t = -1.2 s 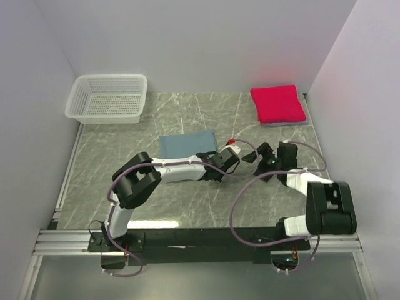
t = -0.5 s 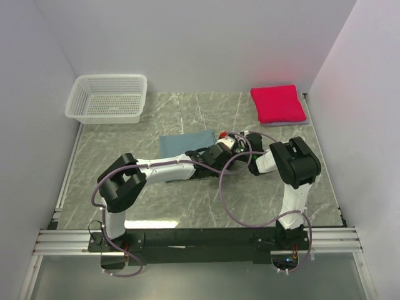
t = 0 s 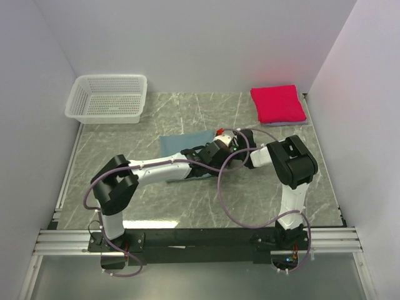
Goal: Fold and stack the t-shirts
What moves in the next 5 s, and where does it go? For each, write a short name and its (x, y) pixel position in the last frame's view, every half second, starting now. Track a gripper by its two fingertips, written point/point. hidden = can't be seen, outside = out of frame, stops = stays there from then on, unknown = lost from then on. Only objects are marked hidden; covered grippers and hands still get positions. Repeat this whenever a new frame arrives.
folded blue t-shirt: (189, 156) (209, 136) (227, 119) (247, 106) (265, 96) (271, 99) (277, 102) stops
robot's left gripper: (210, 163)/(220, 168) (162, 144)/(182, 142) (132, 168)/(152, 160) (132, 169)/(151, 162) (132, 170)/(152, 163) (132, 171)/(152, 164) (132, 169)/(152, 163) (130, 161)/(150, 155) (91, 139)/(112, 125) (96, 163)/(114, 150) (102, 162)/(121, 149)
robot's right gripper: (208, 158)/(208, 158) (222, 132)/(222, 132) (245, 107)/(245, 107) (265, 94)/(265, 94) (276, 89)/(276, 89) (294, 88)/(294, 88) (293, 100)/(301, 100) (303, 94)/(317, 99) (310, 109)/(331, 121) (294, 147)/(314, 156) (291, 149)/(311, 157)

